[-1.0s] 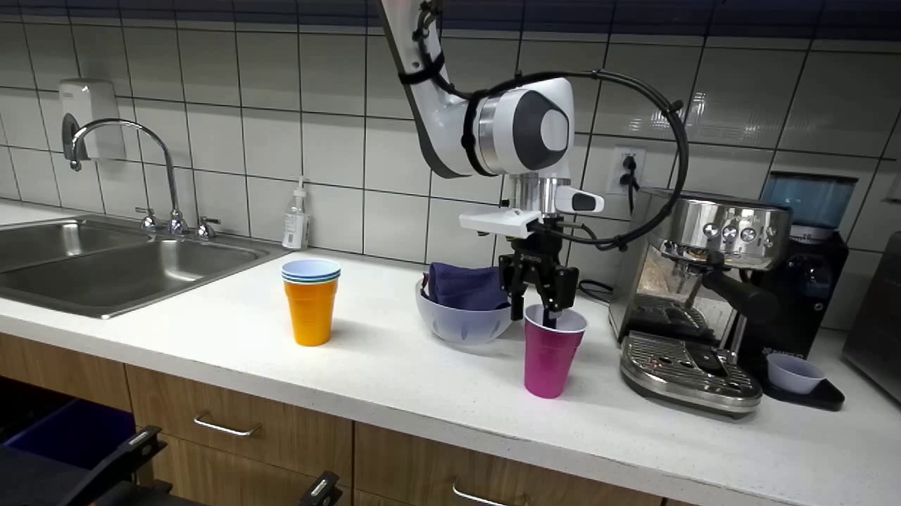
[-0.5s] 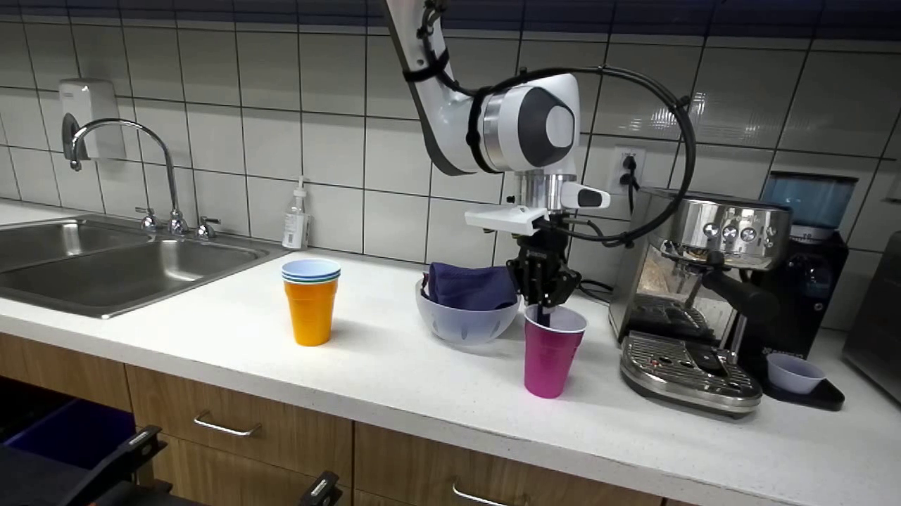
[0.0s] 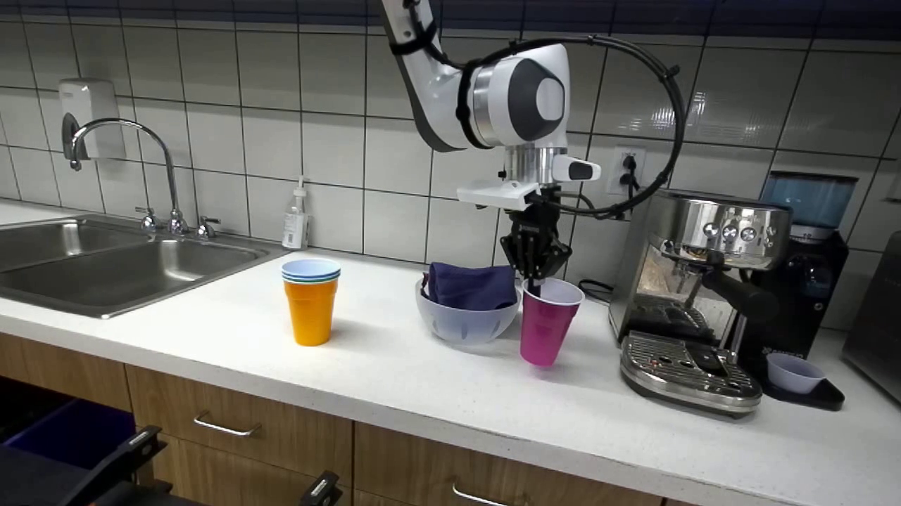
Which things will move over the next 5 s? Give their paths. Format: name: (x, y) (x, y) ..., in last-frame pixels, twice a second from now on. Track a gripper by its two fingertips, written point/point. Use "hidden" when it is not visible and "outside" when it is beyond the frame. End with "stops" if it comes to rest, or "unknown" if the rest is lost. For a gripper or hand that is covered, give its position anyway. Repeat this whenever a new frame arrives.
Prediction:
magenta plastic cup: (549, 322) (502, 282) (455, 243) (413, 214) (382, 207) (350, 200) (329, 206) (321, 218) (319, 229) (313, 238) (314, 246)
gripper: (534, 302)/(532, 301) (487, 253)/(485, 253) (436, 214)/(435, 214) (395, 191)/(393, 191) (356, 180)/(354, 180) (329, 177)/(327, 177) (312, 186)/(310, 186) (301, 198)/(298, 198) (300, 208)/(298, 208) (294, 216)/(291, 216) (295, 224)/(292, 225)

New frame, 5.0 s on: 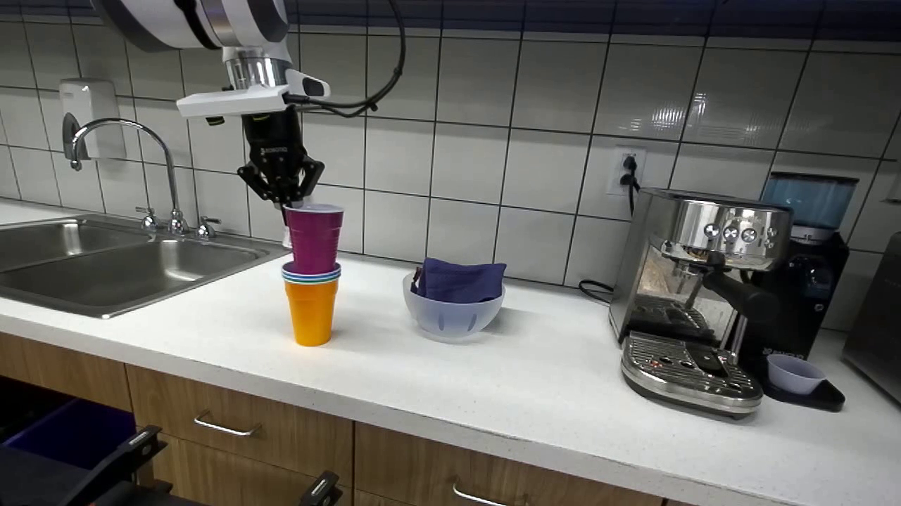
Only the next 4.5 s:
magenta plastic cup: (314, 246) (314, 254) (310, 261) (307, 264) (311, 294) stops
gripper: (295, 224)/(292, 225) (294, 233)/(292, 234) (290, 241)/(288, 241) (285, 244)/(283, 244) (297, 244)/(271, 246) (311, 235)/(260, 239) (323, 227)/(273, 228) (345, 210)/(299, 208) (360, 191)/(315, 188) (361, 190)/(316, 187)

